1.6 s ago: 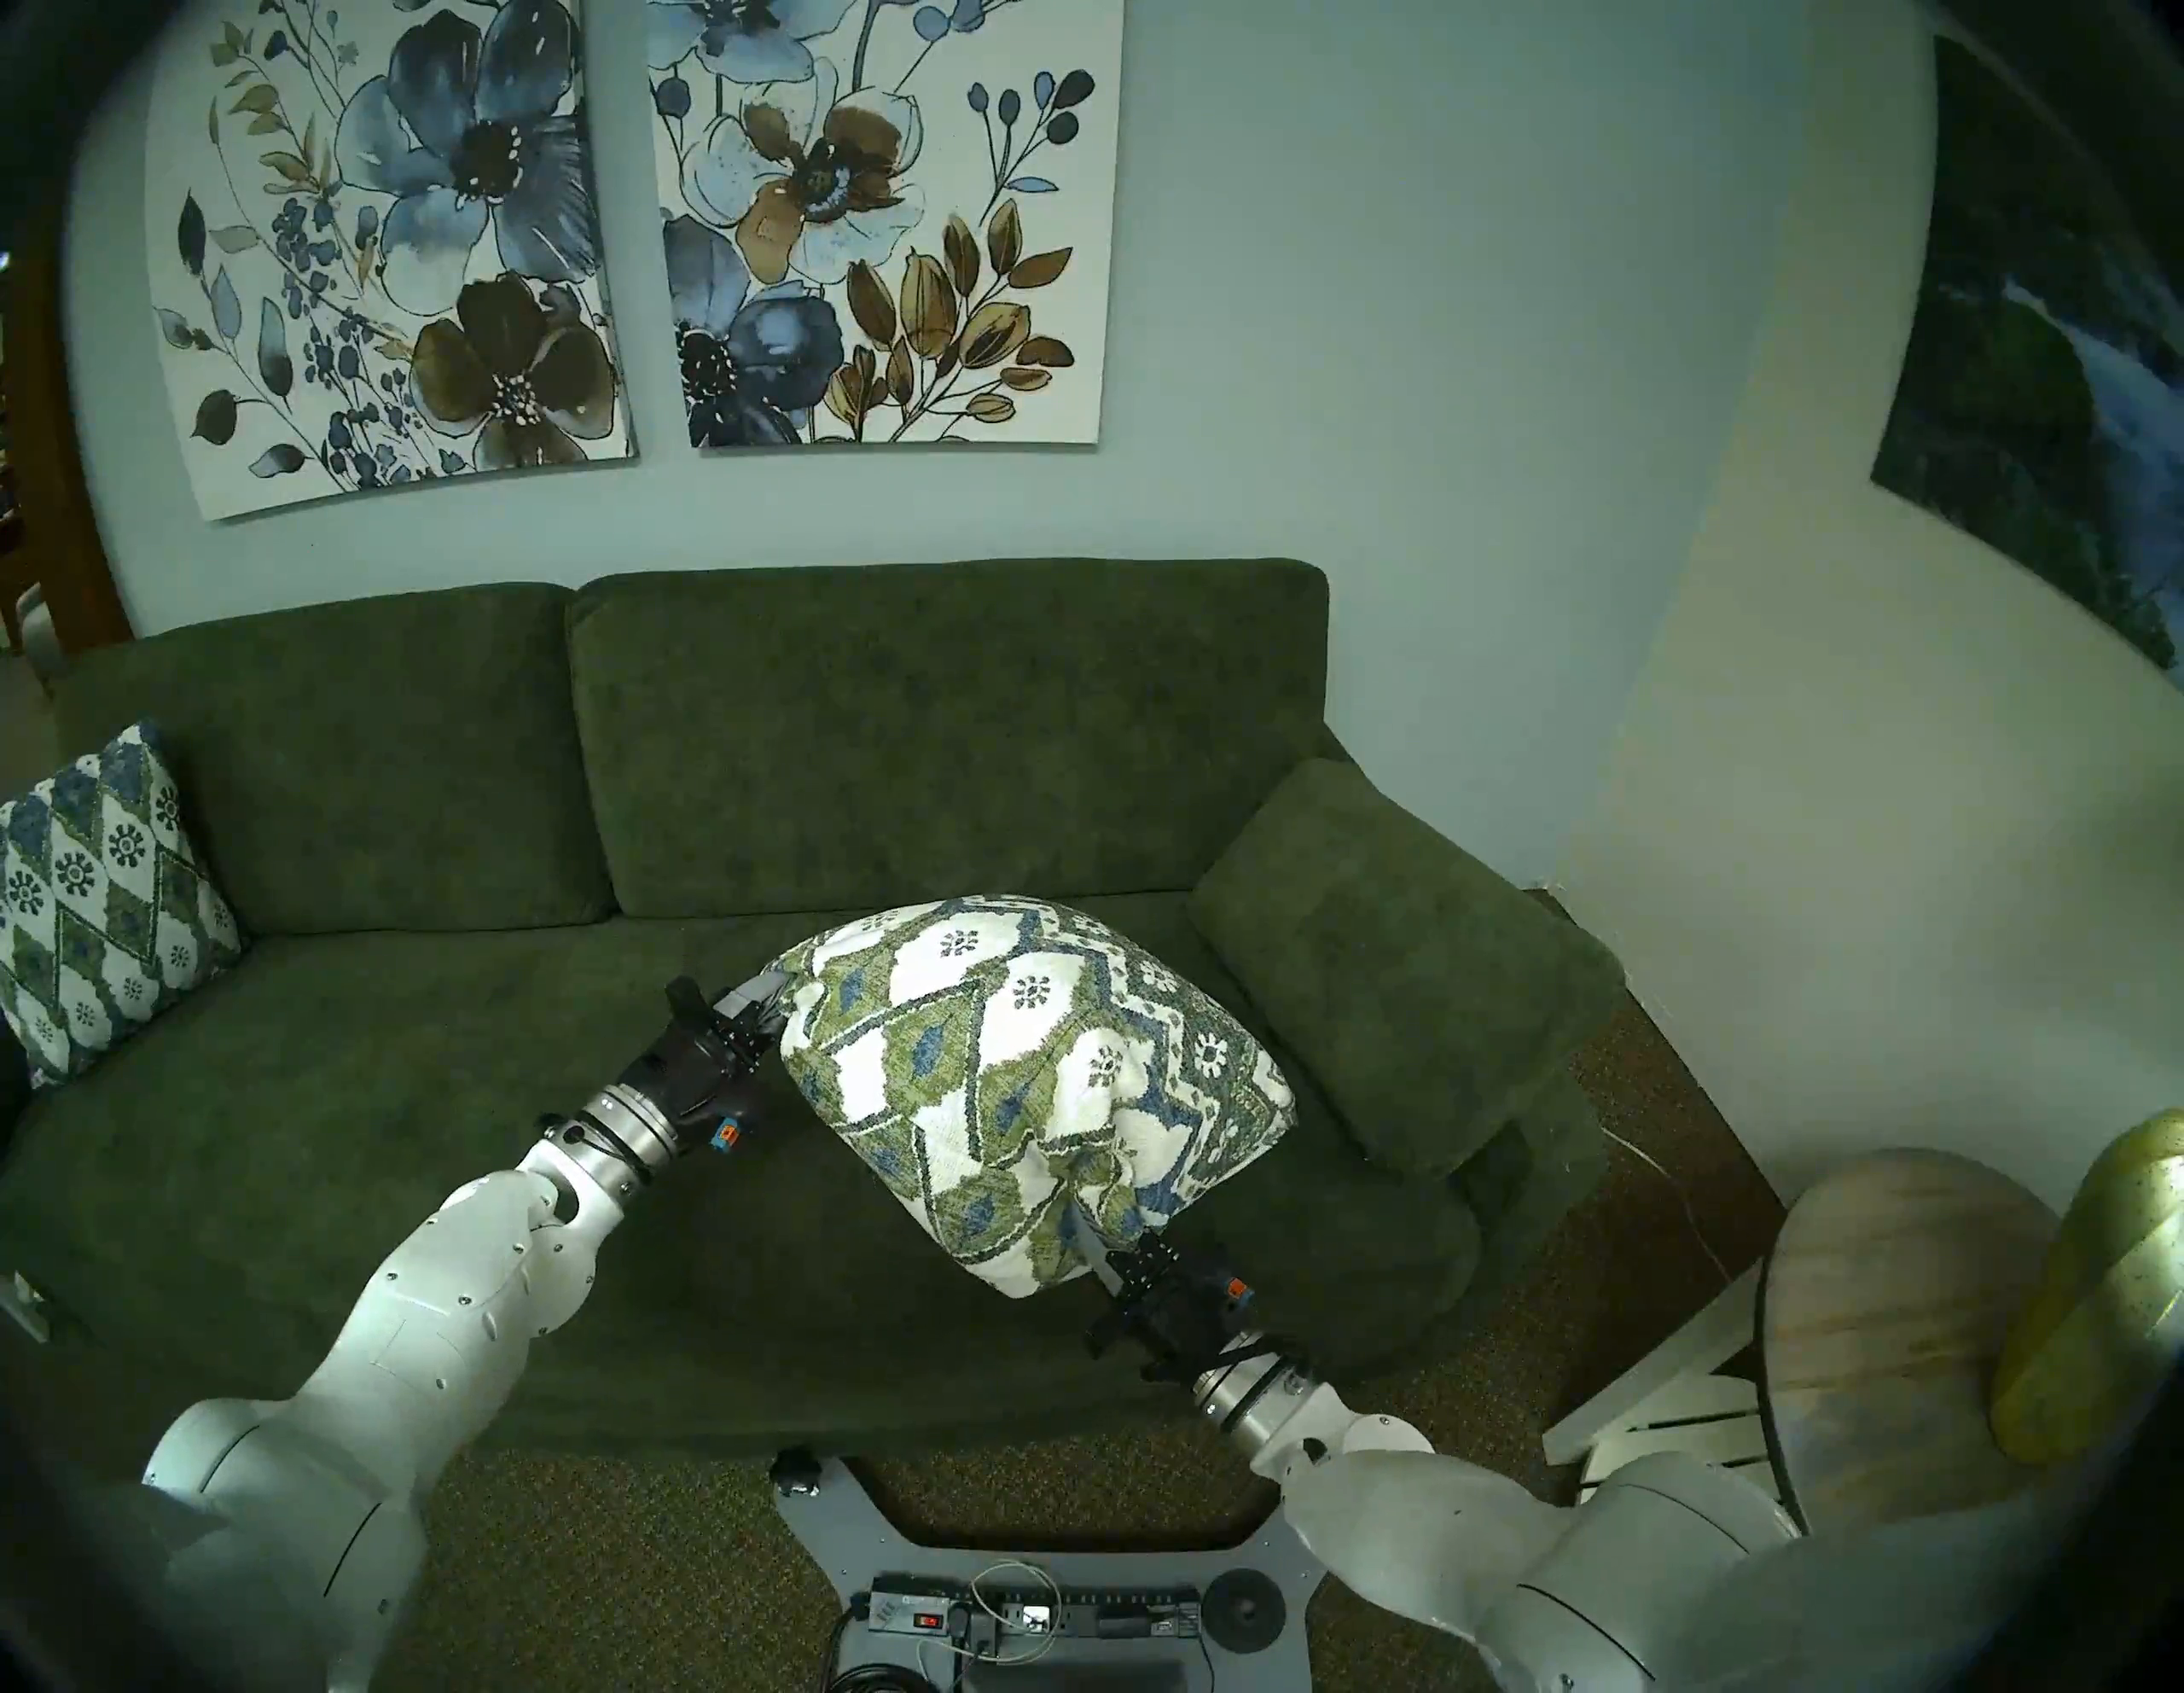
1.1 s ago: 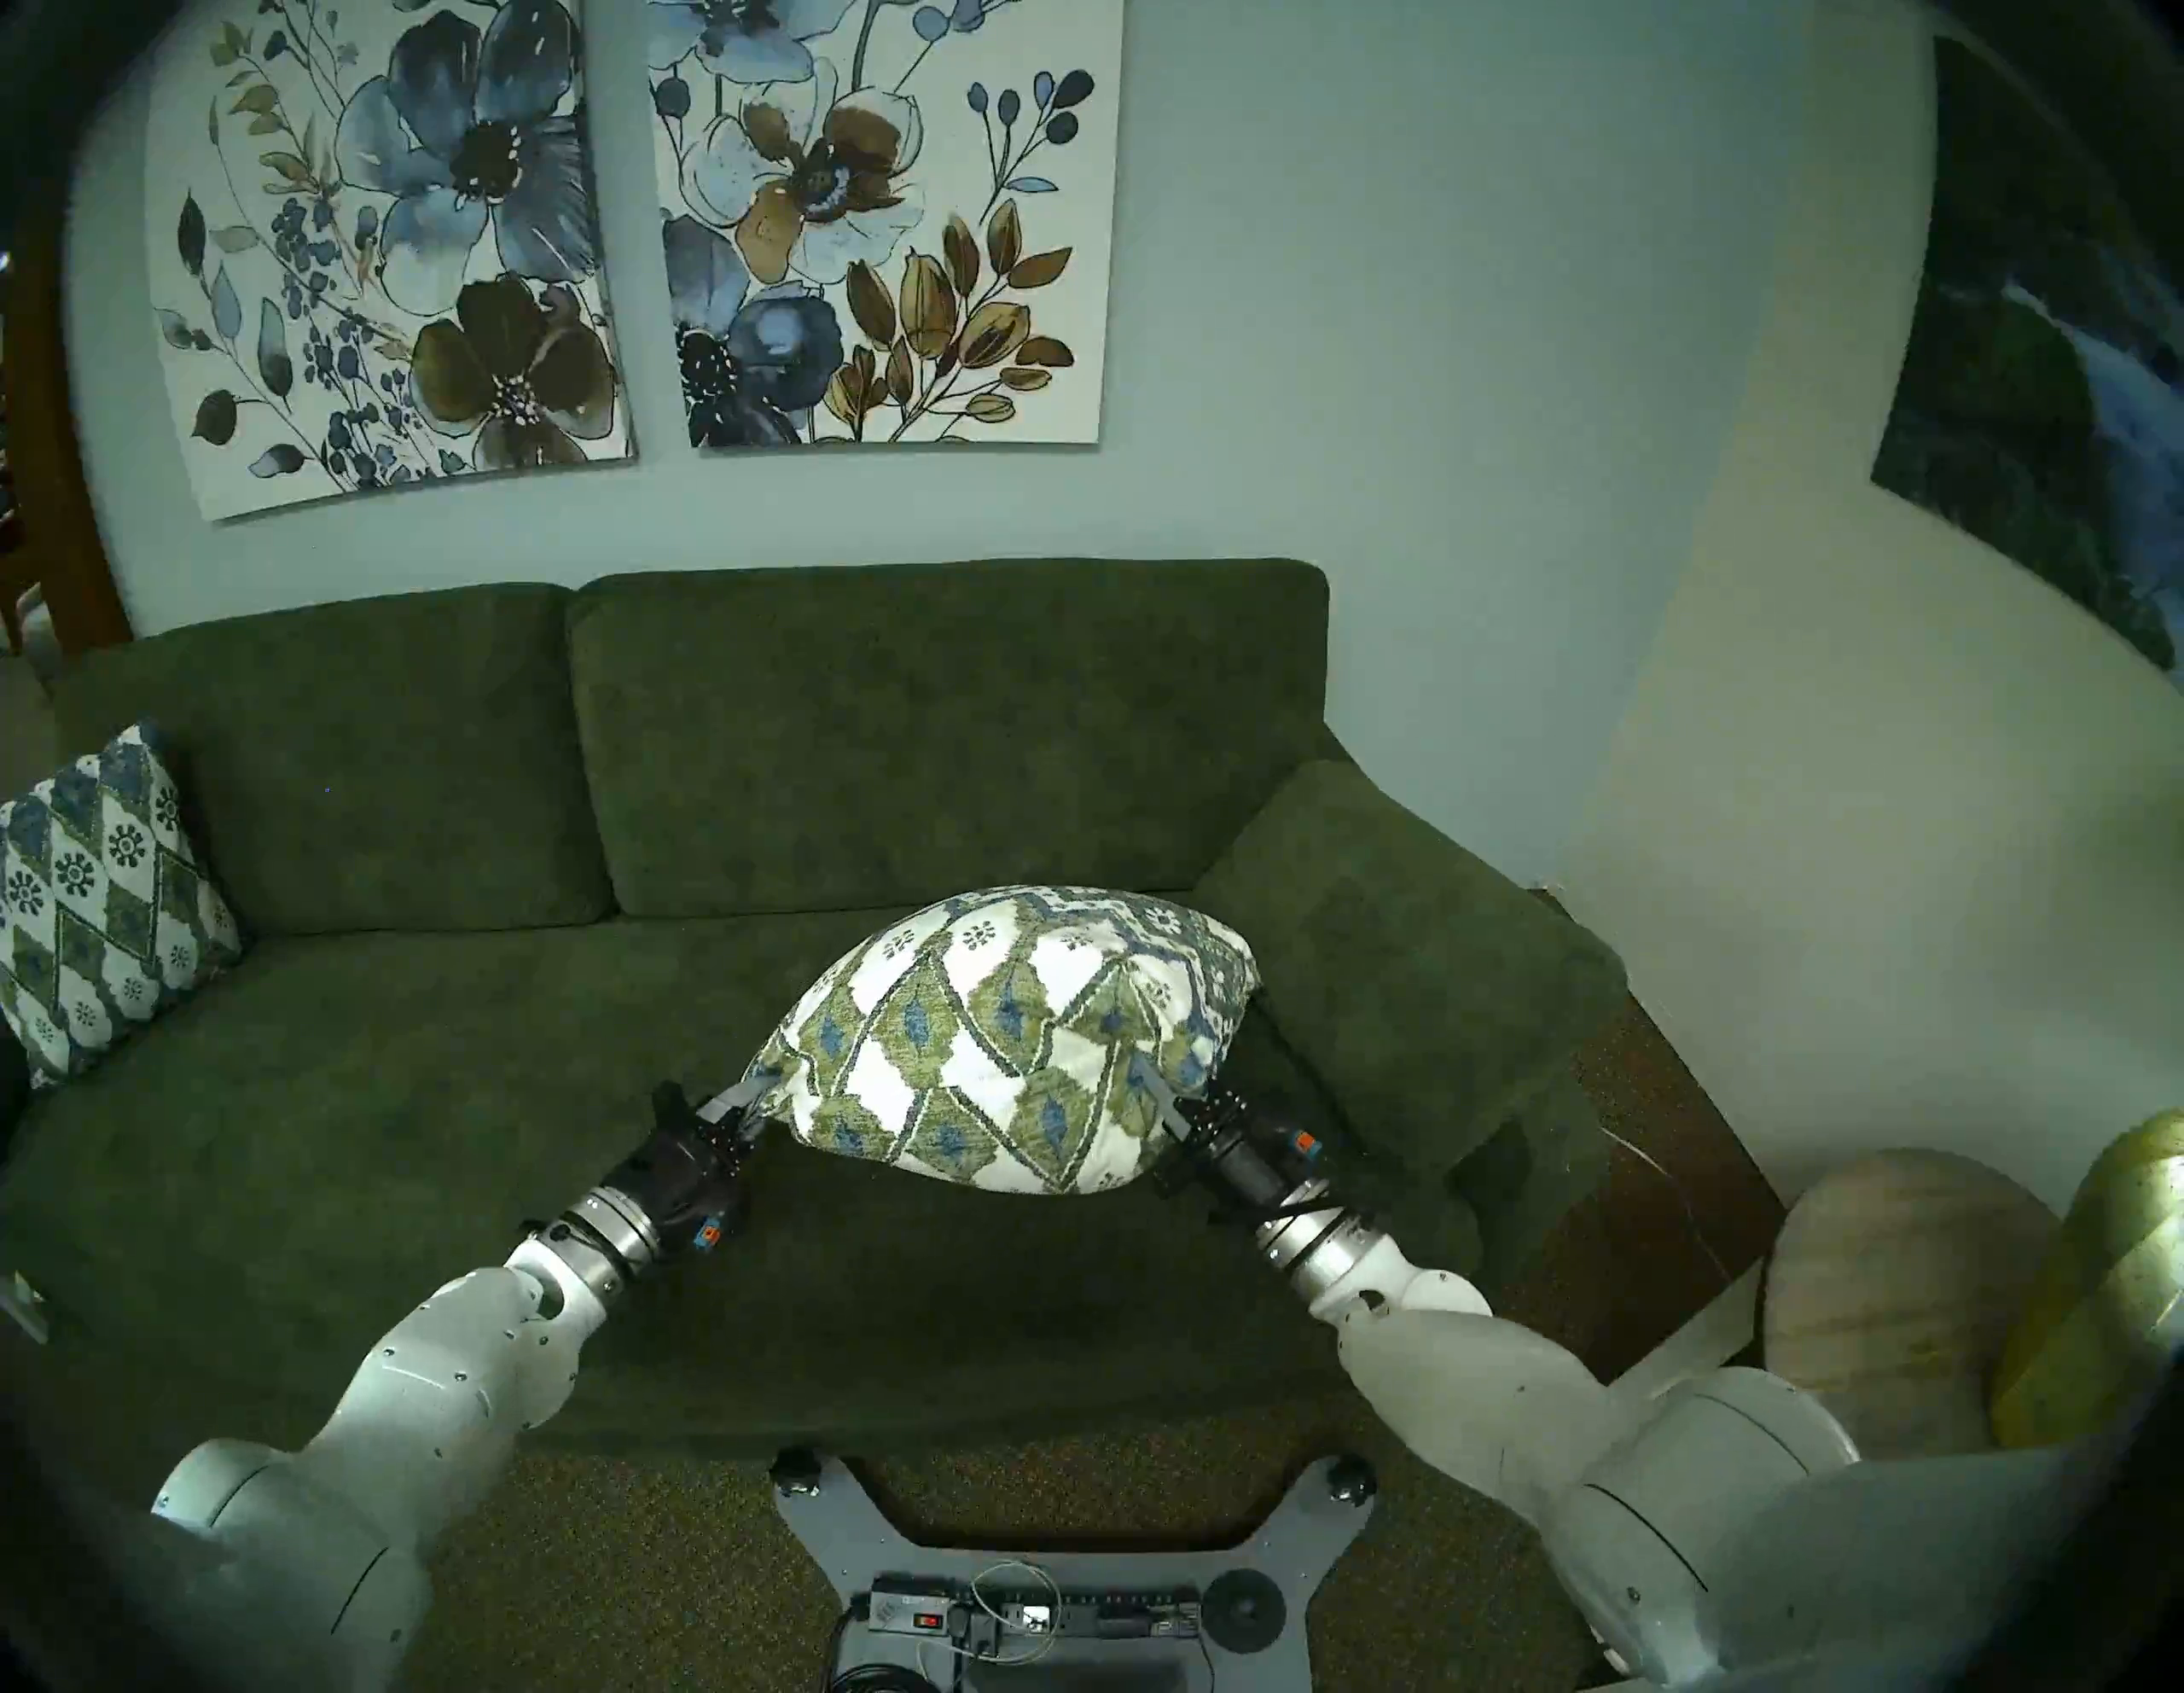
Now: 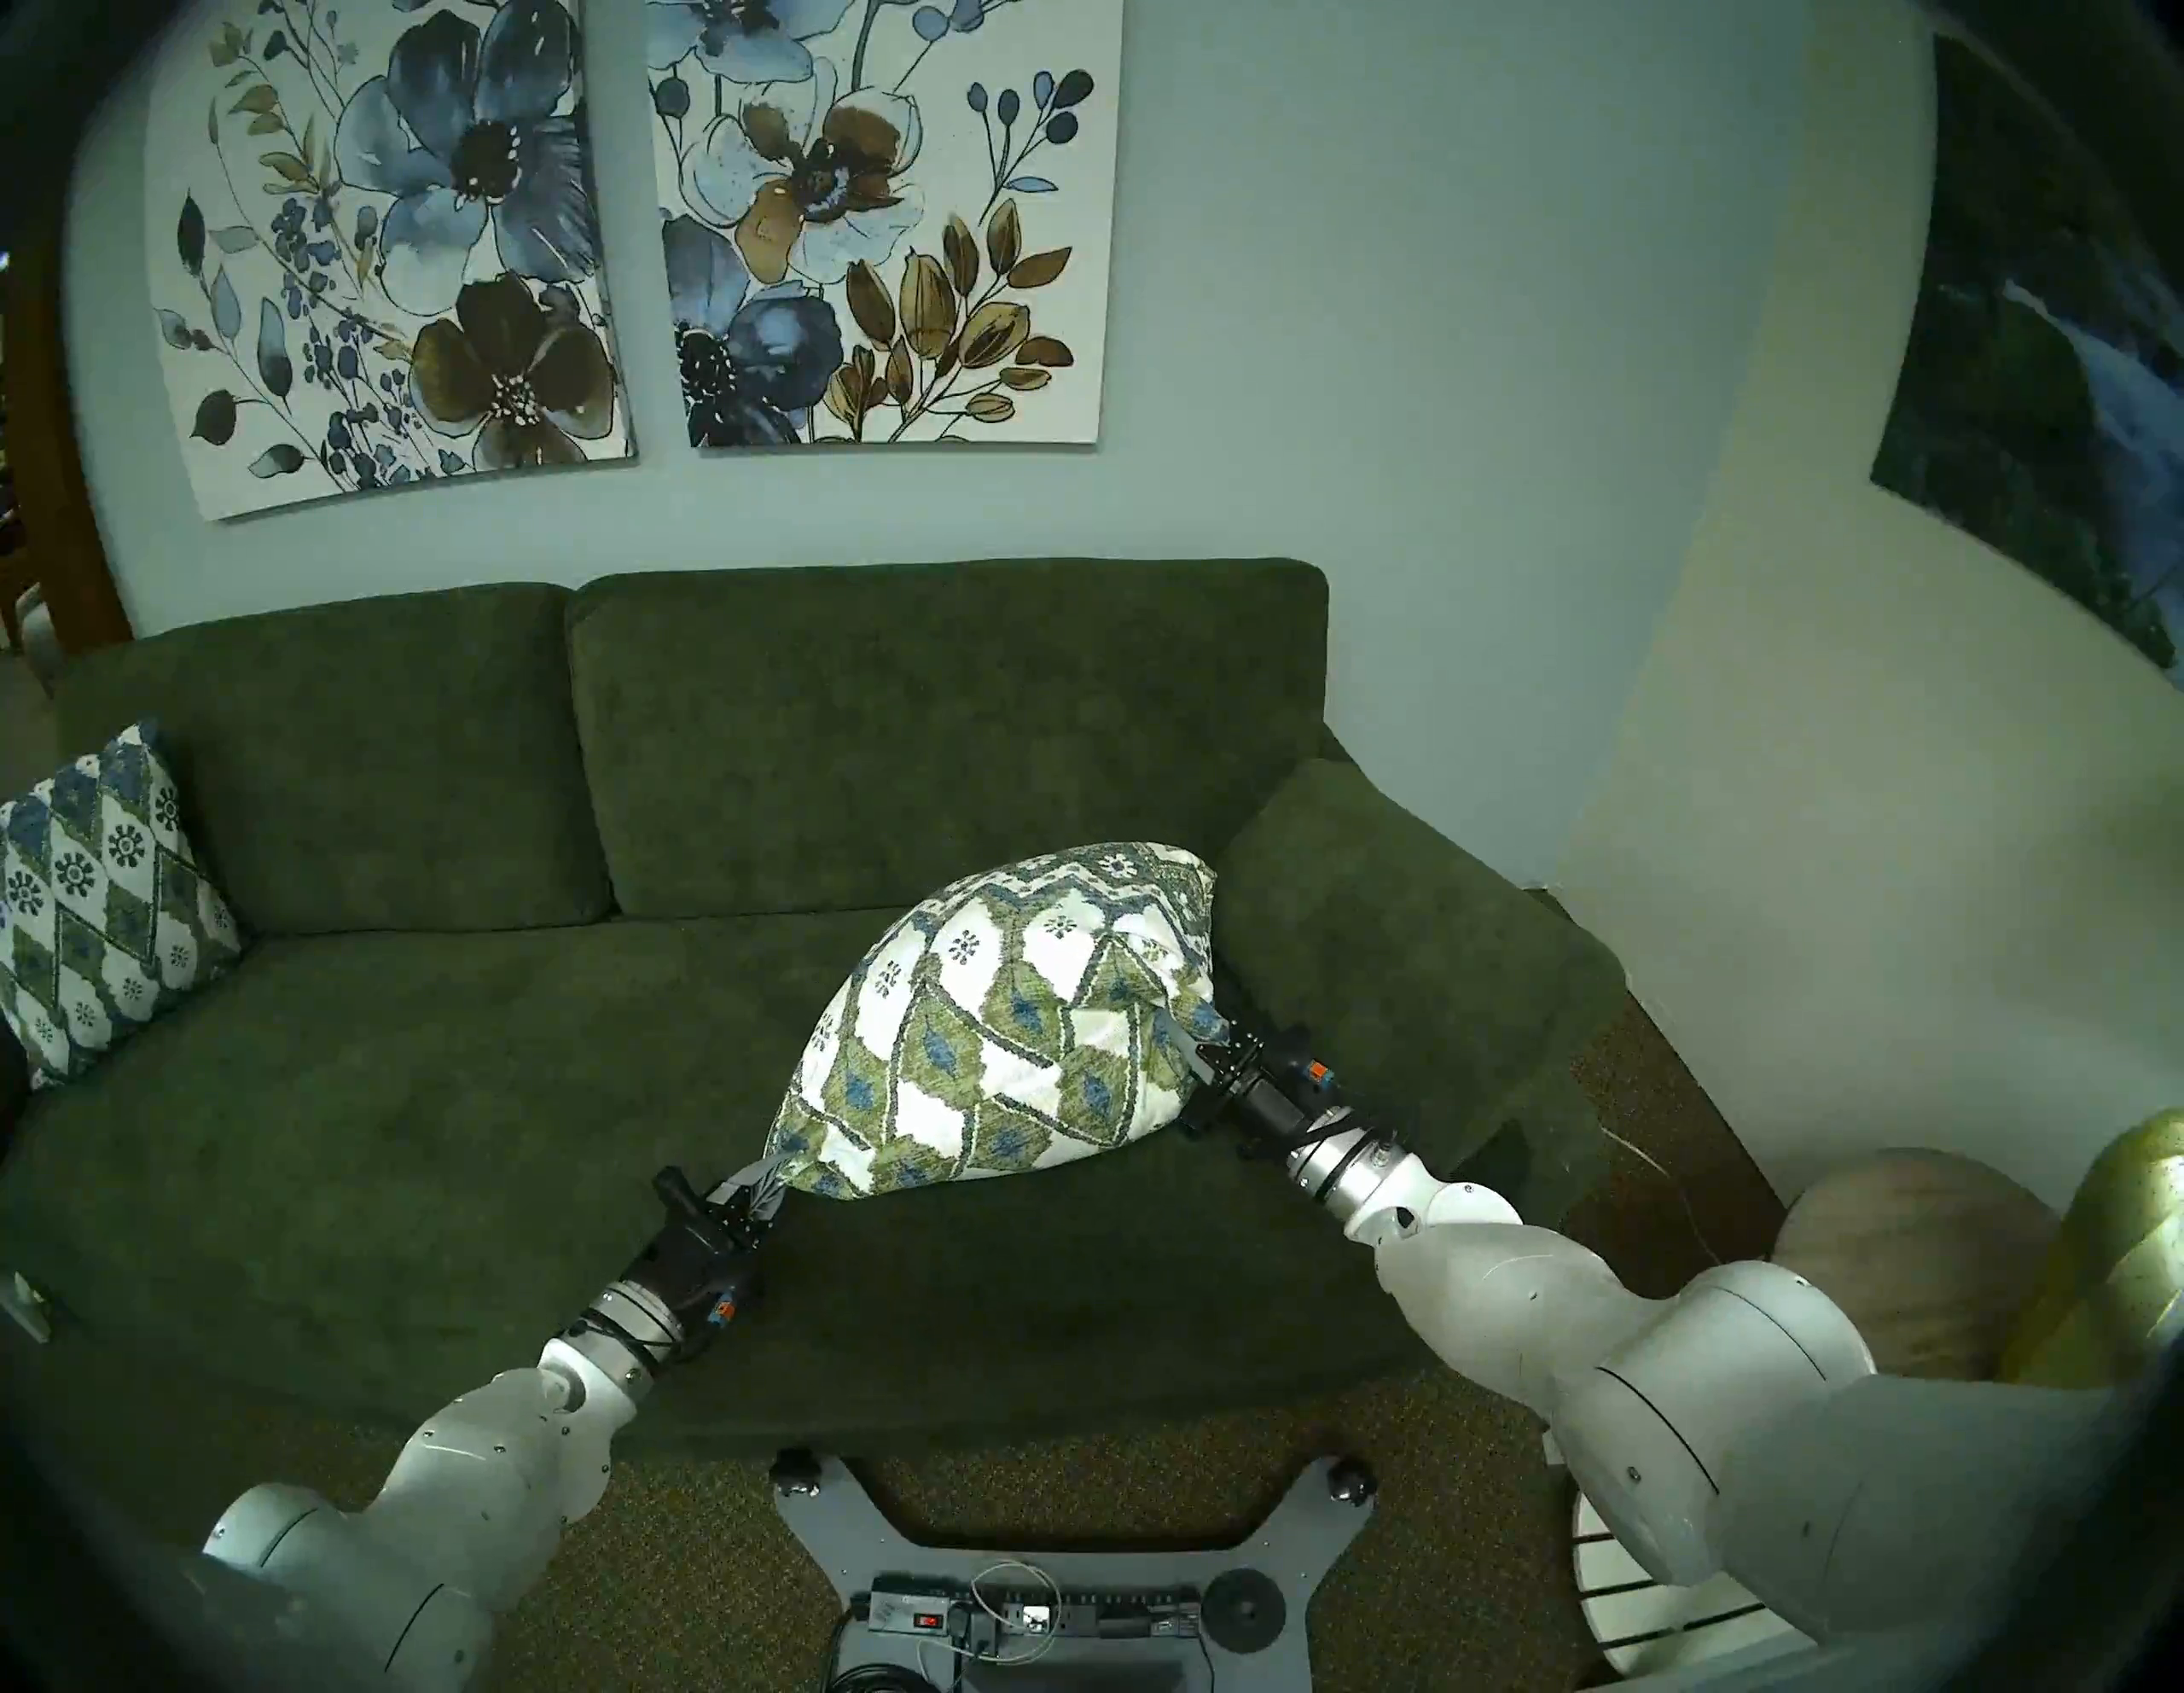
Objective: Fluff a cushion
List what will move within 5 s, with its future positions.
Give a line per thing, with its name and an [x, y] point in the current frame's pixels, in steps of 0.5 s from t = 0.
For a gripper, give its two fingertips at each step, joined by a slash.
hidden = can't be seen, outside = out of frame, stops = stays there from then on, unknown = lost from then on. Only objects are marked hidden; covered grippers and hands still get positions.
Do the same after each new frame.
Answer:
green and white patterned cushion: [1007, 1024] [1024, 1052] [1034, 1070] [1018, 1065] [981, 1039] [996, 1023] [1010, 1007] [1061, 1051] [1058, 1055] stops
robot's left gripper: [757, 1185]/[759, 1187] [767, 1199]/[769, 1201] [773, 1223]/[775, 1225] [771, 1209]/[773, 1211] [777, 1197]/[779, 1200] [802, 1186]/[804, 1188] [826, 1169]/[828, 1172] [850, 1165]/[852, 1167] [842, 1171]/[844, 1173] [810, 1197]/[811, 1200] [797, 1174]/[839, 1240]
robot's right gripper: [1201, 1039]/[1200, 1040] [1222, 1119]/[1220, 1120] [1268, 1209]/[1264, 1211] [1235, 1140]/[1171, 1185] [1128, 1093]/[1066, 1152] [1193, 976]/[1127, 1033] [1218, 886]/[1147, 944] [1268, 736]/[1185, 796] [1158, 971]/[1091, 1025] [1177, 1115]/[1112, 1142] [1171, 1119]/[1105, 1135]

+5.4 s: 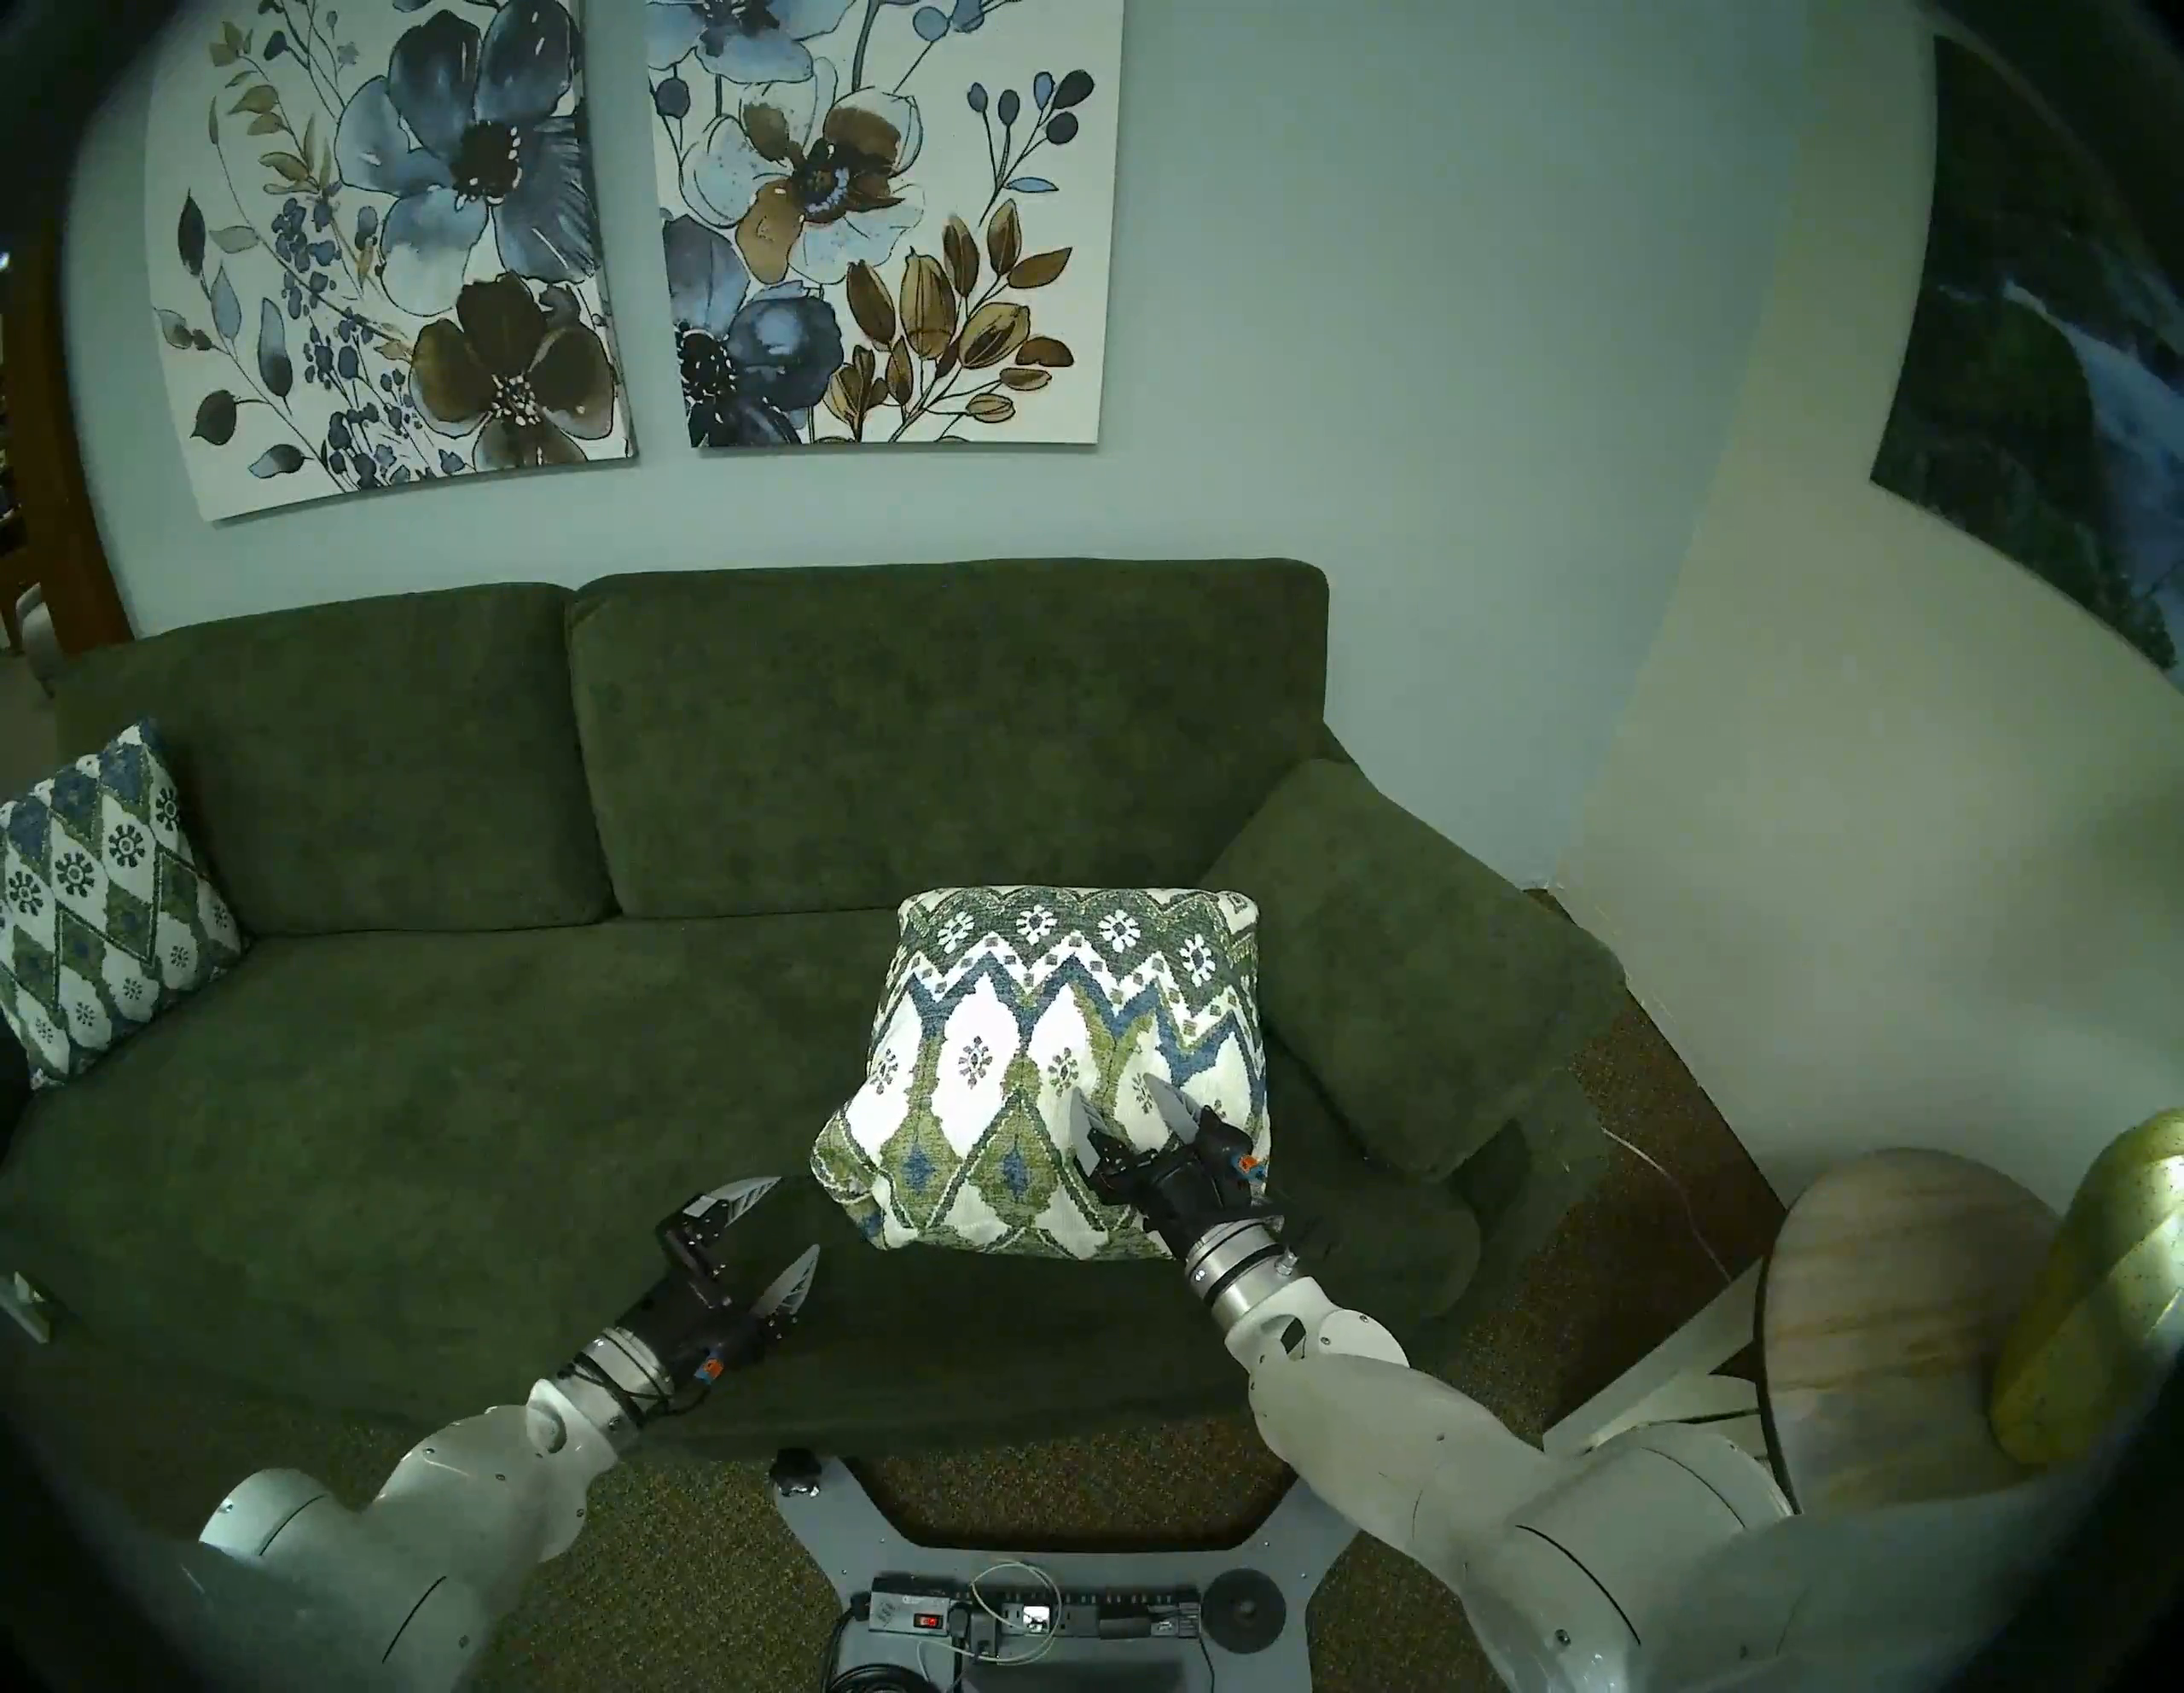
robot's left gripper: [733, 1208]/[774, 1274] [551, 1116]/[600, 1176] [698, 991]/[747, 1054] [886, 925]/[936, 992] [861, 1018]/[898, 1083] [863, 1062]/[897, 1126] [872, 1079]/[909, 1136] [909, 1107]/[948, 1161] [886, 1138]/[930, 1188] [859, 1197]/[903, 1248] [852, 1174]/[903, 1229]
robot's right gripper: [1162, 1118]/[1096, 1132] [1153, 1113]/[1086, 1126] [1150, 1121]/[1083, 1135] [1149, 1131]/[1081, 1147] [1137, 1129]/[1067, 1153] [1101, 1134]/[1031, 1169] [1081, 1081]/[1011, 1122] [1049, 901]/[974, 948] [1114, 995]/[1046, 1030] [1172, 1086]/[1104, 1105] [1178, 1084]/[1111, 1095]

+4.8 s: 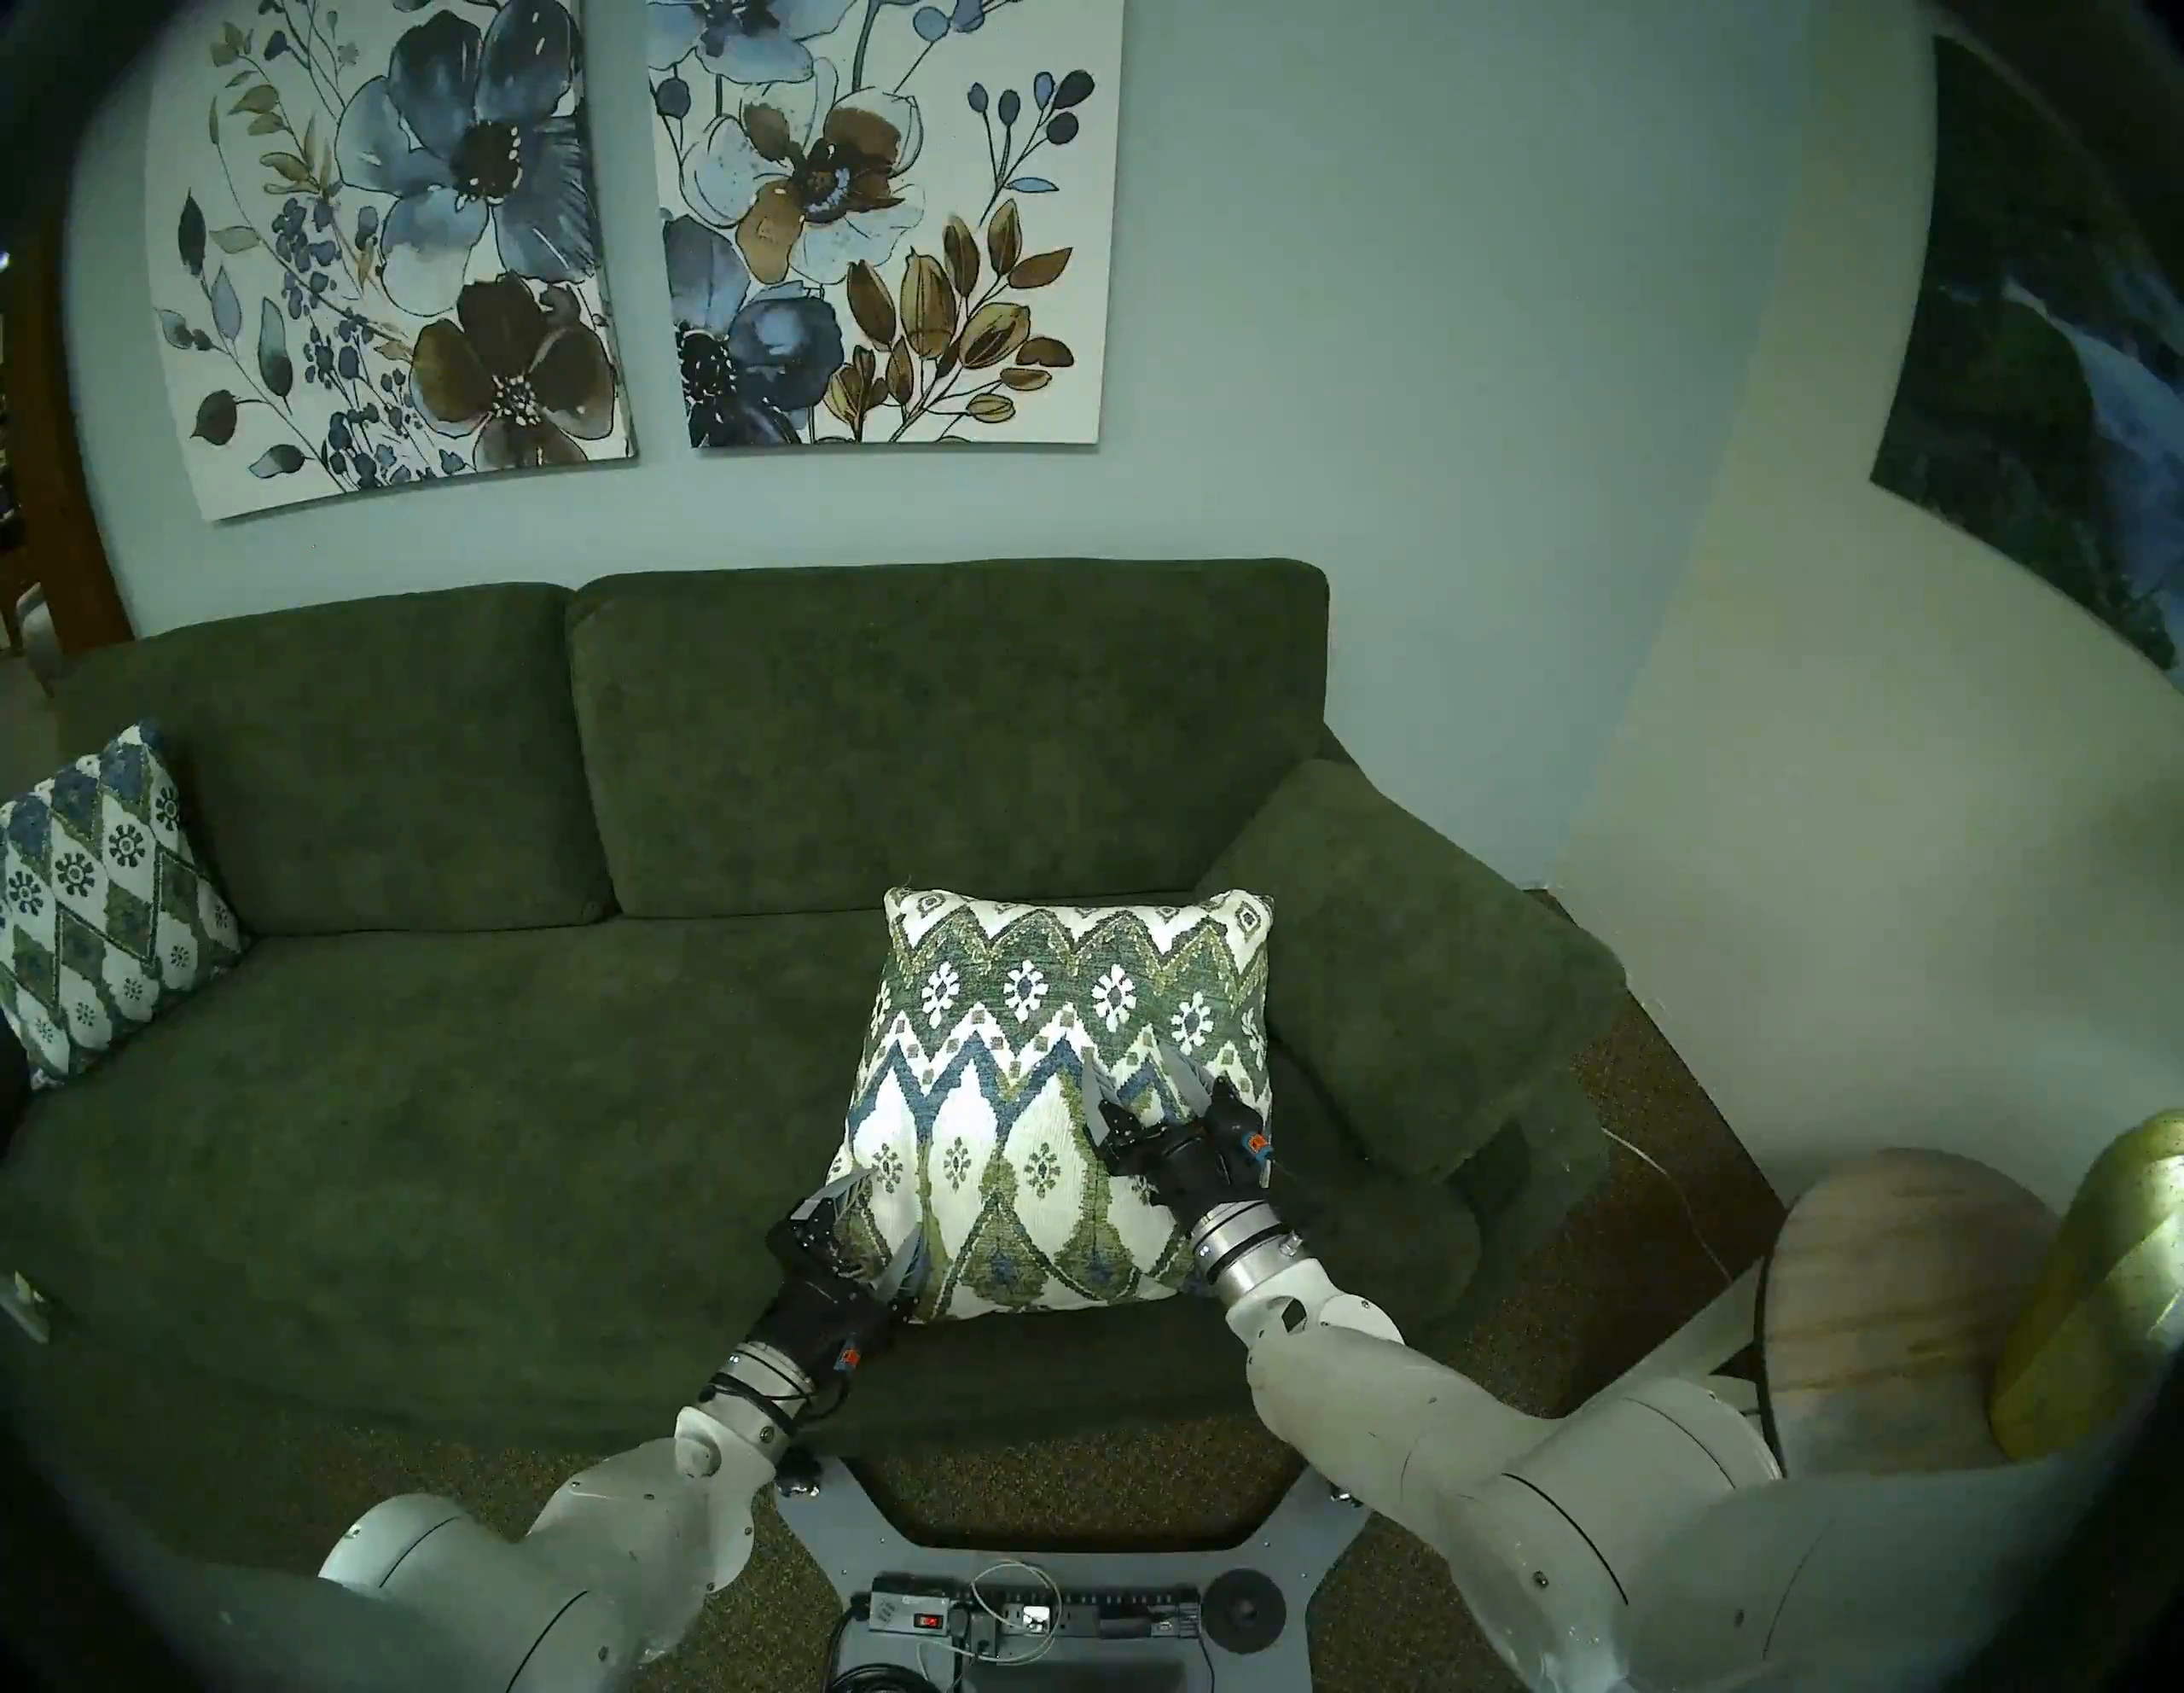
robot's left gripper: [849, 1205]/[895, 1257] [864, 1141]/[915, 1199] [825, 1073]/[873, 1131] [748, 946]/[800, 999] [761, 822]/[821, 872] [900, 979]/[929, 1036] [912, 1065]/[932, 1126] [894, 1068]/[921, 1127] [880, 1025]/[923, 1081] [821, 955]/[882, 1009] [739, 980]/[802, 1036]
robot's right gripper: [1175, 1089]/[1108, 1102] [1180, 1080]/[1112, 1088] [1175, 1072]/[1106, 1078] [1158, 1078]/[1088, 1084] [1149, 1080]/[1079, 1088] [1161, 1076]/[1091, 1084] [1165, 1081]/[1095, 1096] [1157, 1082]/[1088, 1101] [1148, 1016]/[1080, 1049] [1177, 883]/[1108, 918] [1236, 832]/[1165, 864]

